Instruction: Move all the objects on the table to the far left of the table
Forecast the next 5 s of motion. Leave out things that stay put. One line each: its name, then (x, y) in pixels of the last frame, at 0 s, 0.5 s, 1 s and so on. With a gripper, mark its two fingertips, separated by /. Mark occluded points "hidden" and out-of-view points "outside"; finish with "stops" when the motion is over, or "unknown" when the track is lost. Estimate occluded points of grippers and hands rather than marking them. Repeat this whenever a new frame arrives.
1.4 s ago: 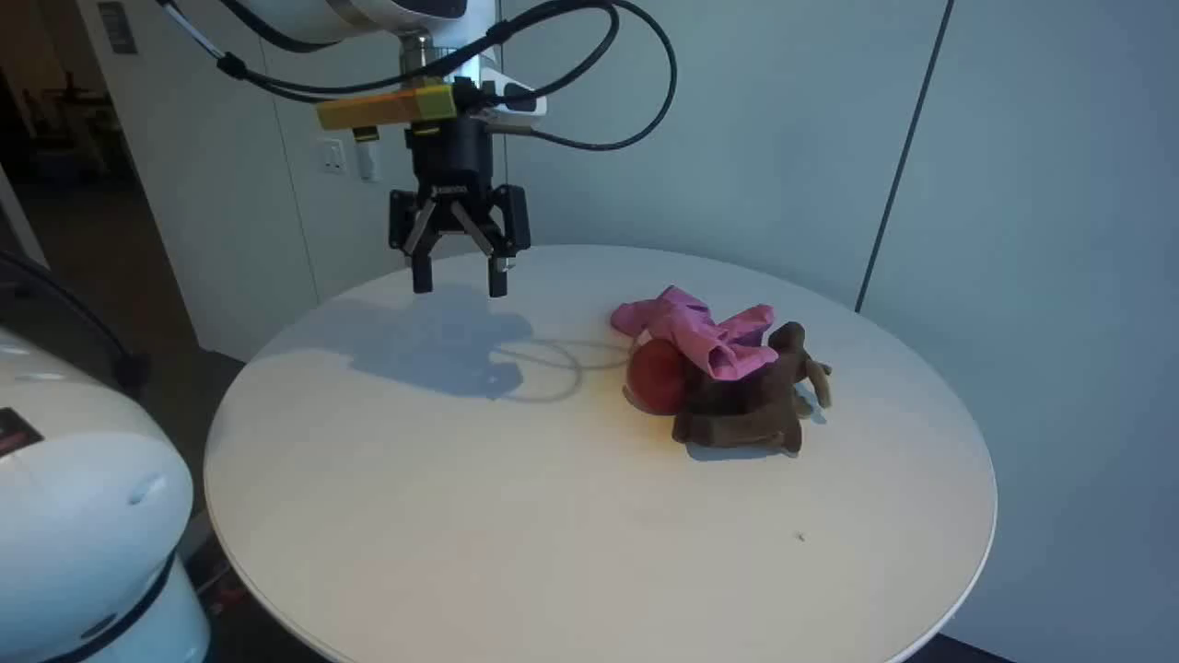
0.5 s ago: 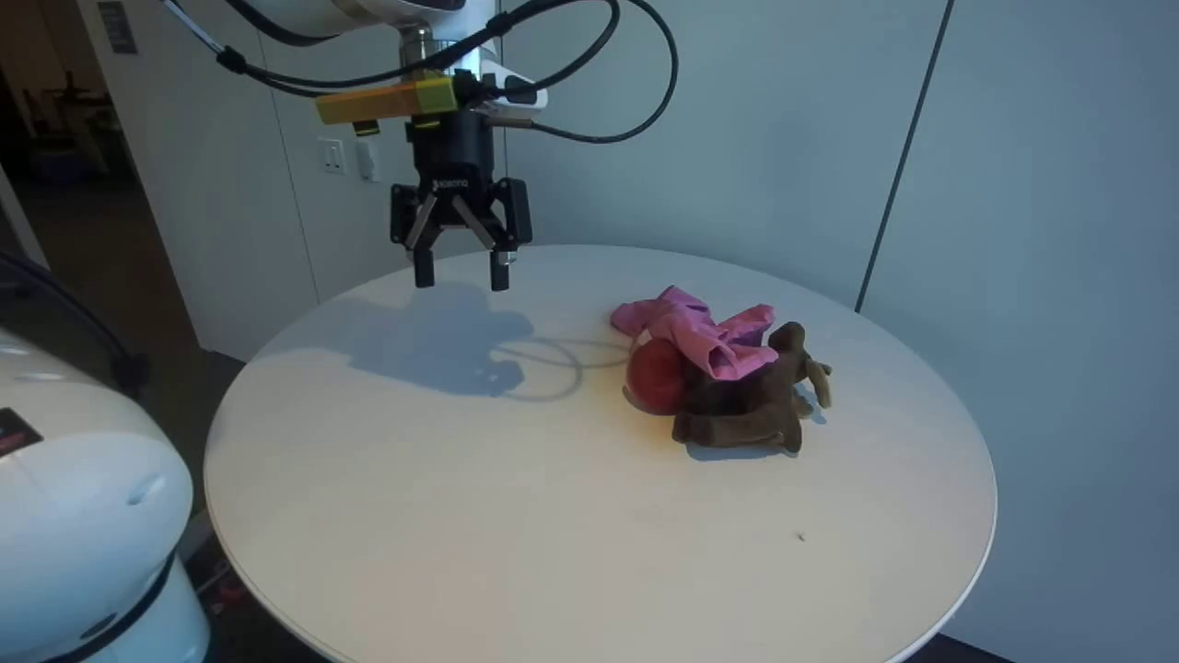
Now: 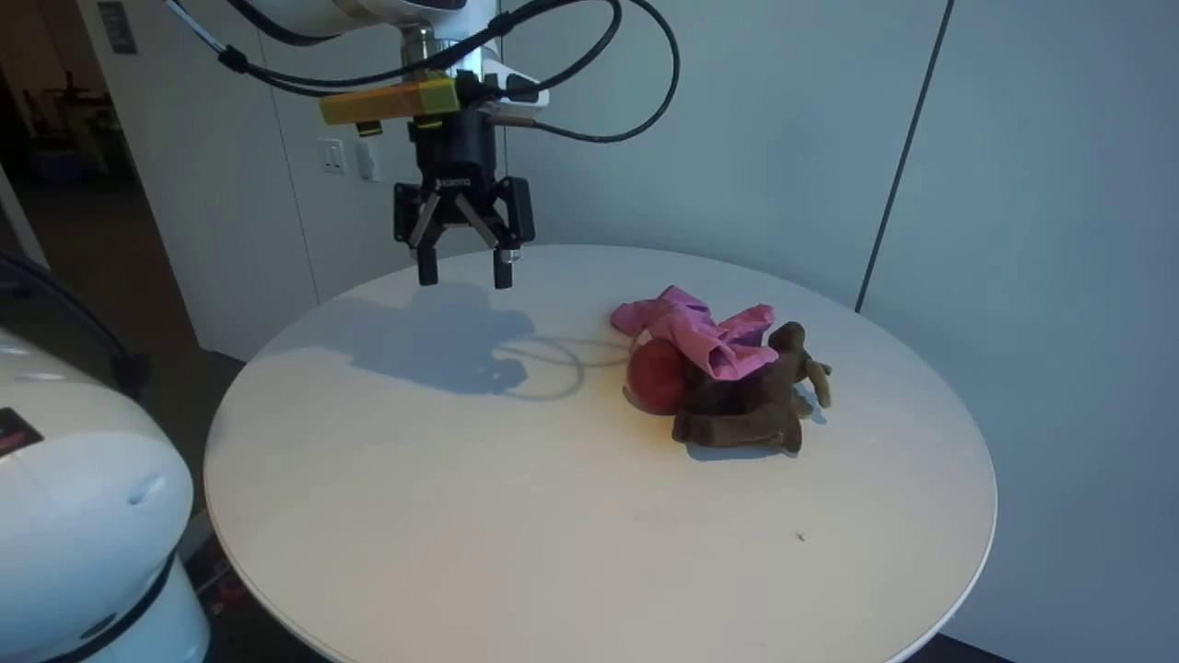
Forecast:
pink cloth: (698, 331) (699, 333) (701, 335) (701, 334) (690, 281) (671, 227) (513, 176) (353, 243) (322, 323) (319, 333) (319, 333)
gripper: (505, 286)/(435, 285) (612, 228)/(551, 231) (699, 315)/(643, 319) (716, 367)/(672, 368) (706, 332)/(696, 332) (669, 199)/(662, 198) (515, 144)/(508, 141) (357, 215)/(347, 211) (367, 229)/(321, 214) (553, 165)/(496, 152) (708, 247)/(649, 243)

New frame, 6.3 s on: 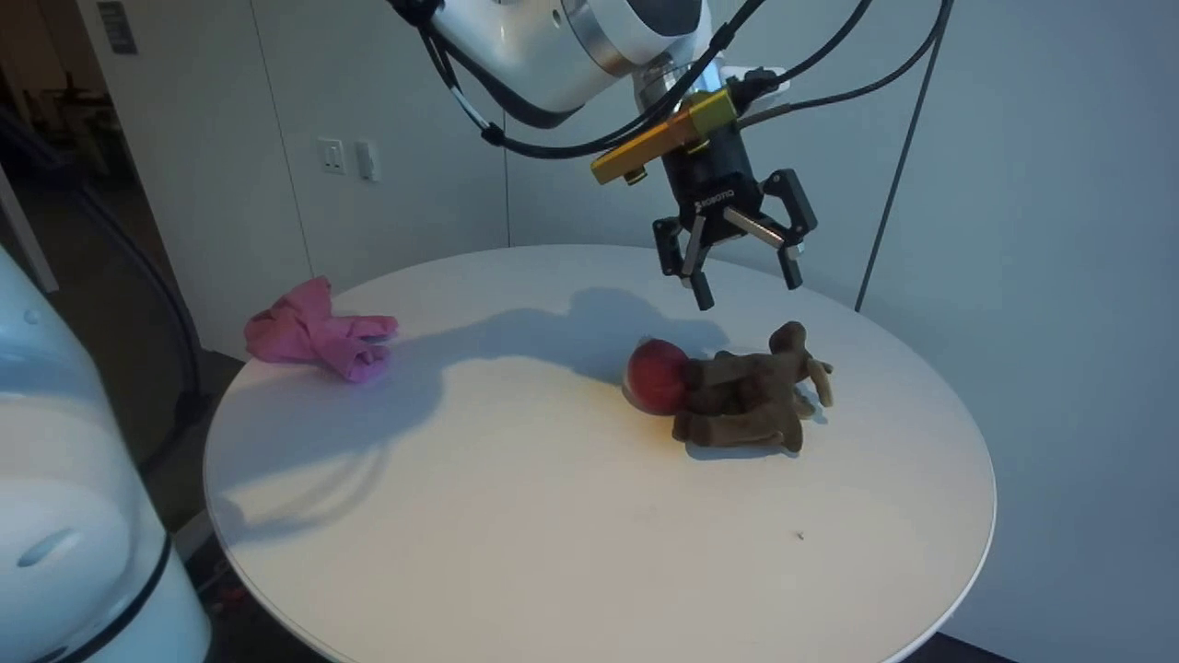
red plush radish with green leaves: (674, 379) (674, 379) (677, 379) (685, 368) (685, 367) (685, 367) (685, 367) (685, 367) (685, 367) (685, 364) (676, 328)
brown plush moose: (753, 392) (753, 392) (753, 392) (753, 392) (753, 392) (753, 392) (753, 392) (753, 392) (752, 390) (750, 387) (728, 367)
gripper: (793, 289)/(711, 311) (708, 379)/(637, 380) (645, 407)/(598, 383) (638, 384)/(611, 370) (637, 351)/(636, 350) (721, 270)/(697, 267) (716, 291)/(657, 297) (704, 332)/(646, 332) (678, 358)/(638, 344) (678, 351)/(664, 345) (667, 306)/(662, 303)

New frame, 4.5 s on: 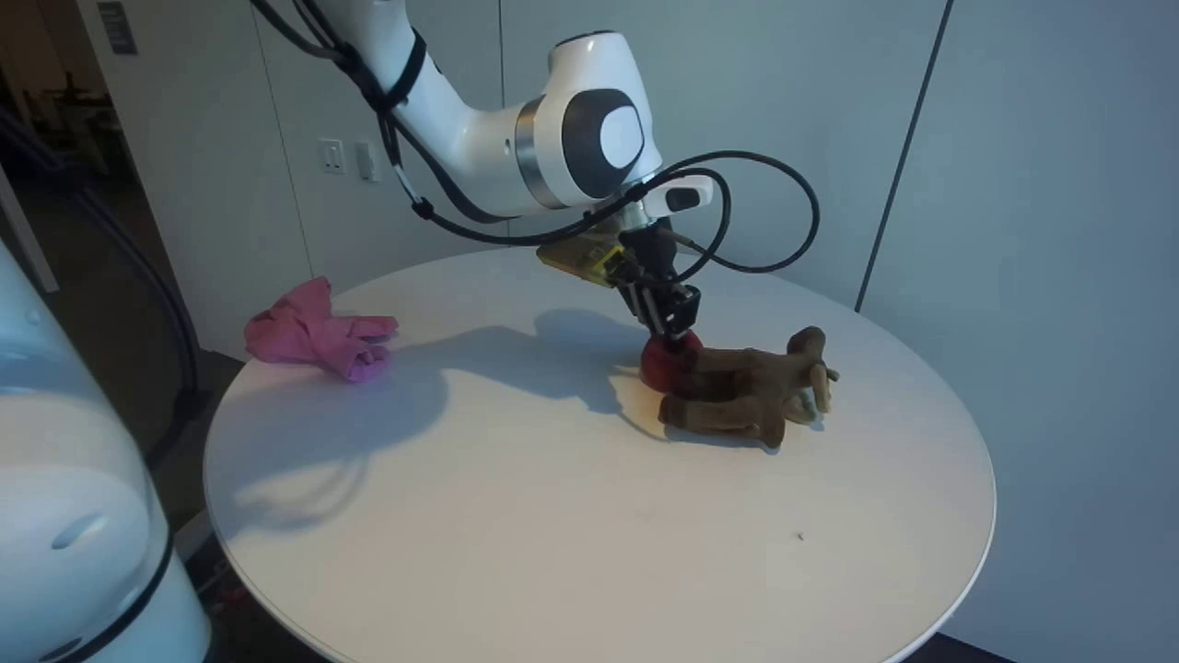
red plush radish with green leaves: (685, 367) (677, 330) (617, 210) (500, 219) (407, 284) (373, 317) (377, 328) stops
brown plush moose: (752, 389) (729, 368) (706, 355) (706, 355) (706, 355) (706, 355) (706, 355) (706, 355) (702, 354) (673, 340) (661, 332)
gripper: (678, 351)/(663, 344) (668, 315)/(663, 312) (601, 178)/(597, 174) (495, 187)/(490, 182) (394, 228)/(382, 218) (440, 242)/(394, 218) (616, 247)/(558, 236) (739, 300)/(675, 300) (728, 378)/(667, 370) (658, 368)/(623, 349) (650, 349)/(641, 343)

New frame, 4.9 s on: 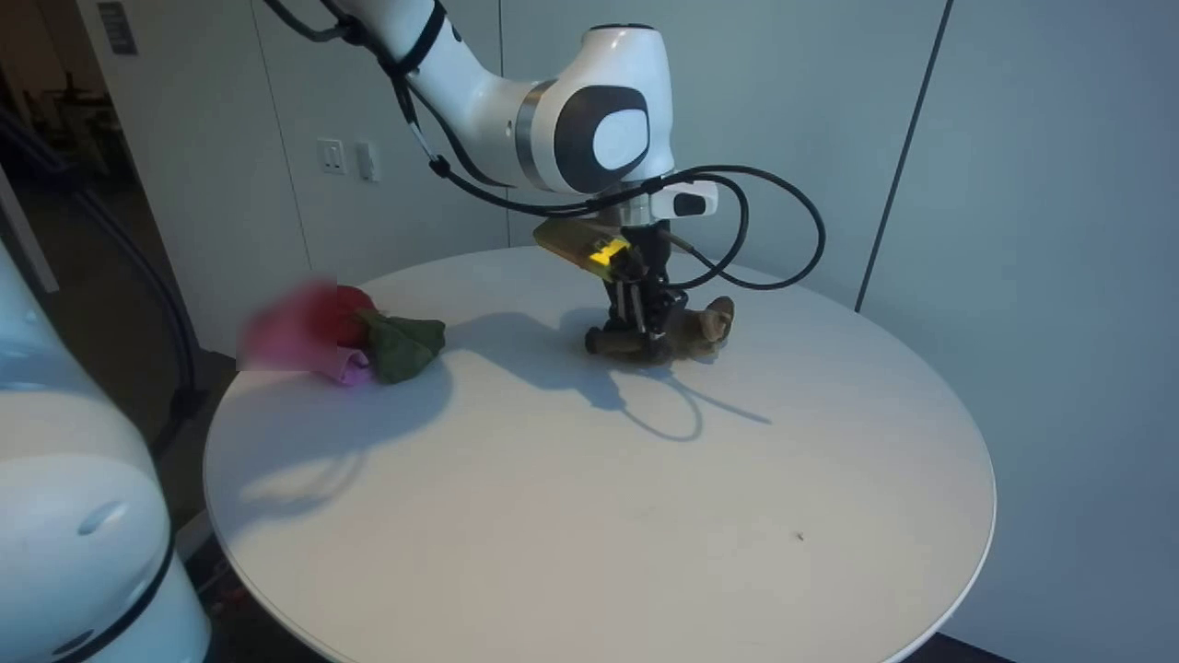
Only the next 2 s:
brown plush moose: (661, 333) (673, 285) (644, 198) (528, 182) (455, 208)
gripper: (653, 351)/(638, 342) (665, 317)/(661, 315) (632, 180)/(628, 177) (515, 175)/(510, 172) (433, 219)/(418, 209)

